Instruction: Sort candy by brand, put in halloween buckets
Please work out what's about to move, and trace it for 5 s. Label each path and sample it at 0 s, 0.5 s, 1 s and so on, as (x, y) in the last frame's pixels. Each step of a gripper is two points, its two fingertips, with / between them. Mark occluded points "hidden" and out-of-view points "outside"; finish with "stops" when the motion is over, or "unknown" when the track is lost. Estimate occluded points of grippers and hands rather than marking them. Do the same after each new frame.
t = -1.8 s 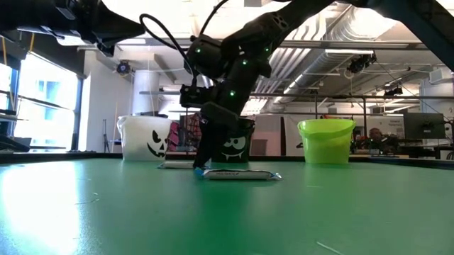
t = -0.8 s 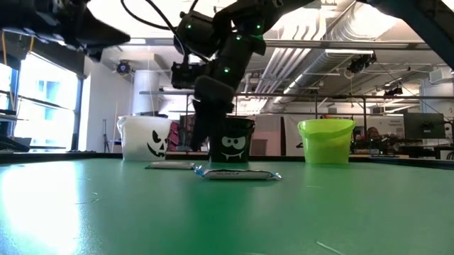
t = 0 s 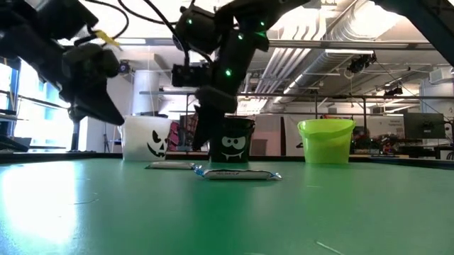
white wrapped candy bar: (170, 166) (170, 166) (170, 166) (168, 166) (163, 162) (157, 157) (156, 137) (156, 113) (152, 104) (145, 110) hidden
robot's left gripper: (122, 123)/(122, 123) (123, 141)/(127, 136) (132, 154)/(140, 144) (137, 165)/(147, 153) (142, 167)/(152, 155) (146, 161)/(153, 150) (158, 145)/(158, 143) (163, 101)/(164, 100) (144, 102)/(145, 101) (148, 116)/(149, 116) (148, 110)/(152, 110)
robot's right gripper: (196, 148)/(196, 148) (195, 165)/(195, 165) (197, 161)/(197, 161) (205, 166)/(205, 166) (185, 168)/(185, 168) (181, 168)/(181, 168) (190, 165)/(190, 165) (190, 140)/(190, 140) (190, 140)/(190, 140) (196, 143)/(196, 143) (191, 140)/(191, 140)

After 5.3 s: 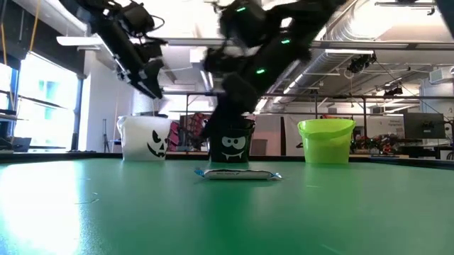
white and blue candy bar: (238, 174) (238, 174) (238, 174) (238, 174) (238, 174) (237, 171) (233, 156) (219, 106) (184, 87) (161, 103) hidden
robot's left gripper: (156, 98)/(162, 98) (170, 74)/(171, 71) (177, 80)/(160, 82) (205, 119)/(187, 138) (206, 156)/(183, 175) (203, 170)/(198, 174) (202, 158)/(202, 158) (203, 78)/(203, 78) (170, 69)/(170, 69) (148, 94)/(148, 94) (149, 115)/(149, 115)
robot's right gripper: (199, 137)/(199, 137) (277, 142)/(276, 142) (298, 147)/(295, 148) (307, 153)/(304, 153) (312, 156)/(309, 157) (313, 157)/(310, 157) (313, 157)/(310, 157) (311, 157)/(308, 156) stops

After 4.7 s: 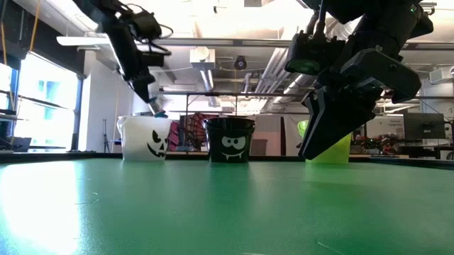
white and blue candy bar: hidden hidden hidden hidden hidden hidden hidden hidden (440, 154) (333, 139) (255, 118)
robot's left gripper: (148, 102)/(148, 102) (147, 122)/(147, 122) (156, 113)/(157, 115) (186, 94)/(184, 95) (197, 78)/(192, 77) (196, 91)/(190, 91) (197, 96)/(190, 96) (198, 88)/(191, 86) (194, 82)/(185, 79) (180, 54)/(173, 48) (143, 7)/outside
robot's right gripper: (307, 156)/(305, 156) (307, 156)/(305, 156) (298, 152)/(296, 153) (379, 130)/(377, 130) outside outside outside outside outside (356, 149)/(346, 145) (225, 105)/(227, 104)

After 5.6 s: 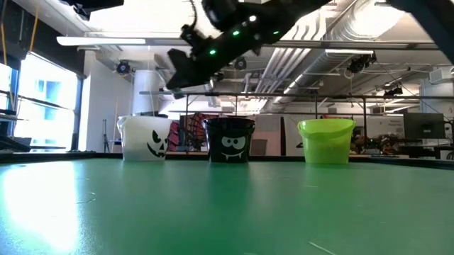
white and blue candy bar: (179, 93) (166, 102) (156, 110) hidden hidden hidden hidden hidden hidden hidden hidden
robot's left gripper: (126, 2)/outside (118, 5)/outside (118, 8)/(116, 2) (118, 8)/(116, 2) (117, 12)/(114, 7) (116, 15)/(112, 10) (115, 21)/(110, 16) (116, 44)/(107, 39) (61, 83)/(32, 77) outside outside
robot's right gripper: (171, 86)/(175, 87) (152, 93)/(157, 94) (152, 108)/(157, 108) (155, 112)/(164, 113) (155, 103)/(156, 103) (143, 110)/(143, 110) (137, 123)/(137, 123) (189, 108)/(189, 108) (225, 122)/(225, 122) (227, 125)/(227, 125) (227, 125)/(227, 125)

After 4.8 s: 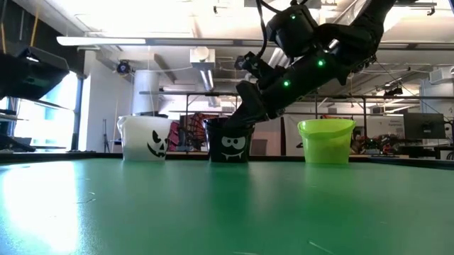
white and blue candy bar: hidden hidden hidden hidden hidden hidden hidden (8, 185) (14, 174) (15, 180) (16, 182)
robot's left gripper: outside outside outside outside outside outside outside outside outside outside (57, 137)/(6, 134)

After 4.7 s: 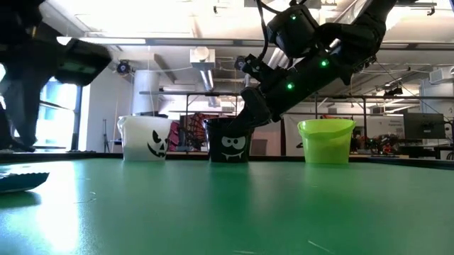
white and blue candy bar: (16, 182) (16, 182) (16, 182) (13, 176) (10, 166) (22, 145) (99, 76) (148, 41) (147, 75) (154, 110) (150, 116)
robot's left gripper: (18, 137)/outside (60, 143)/outside (59, 163)/outside (44, 191)/outside (18, 191)/(1, 192) (41, 155)/(41, 155) (131, 85)/(131, 85) (172, 46)/(172, 46) (162, 80)/(162, 80) (167, 111)/(167, 111) (165, 118)/(165, 118)

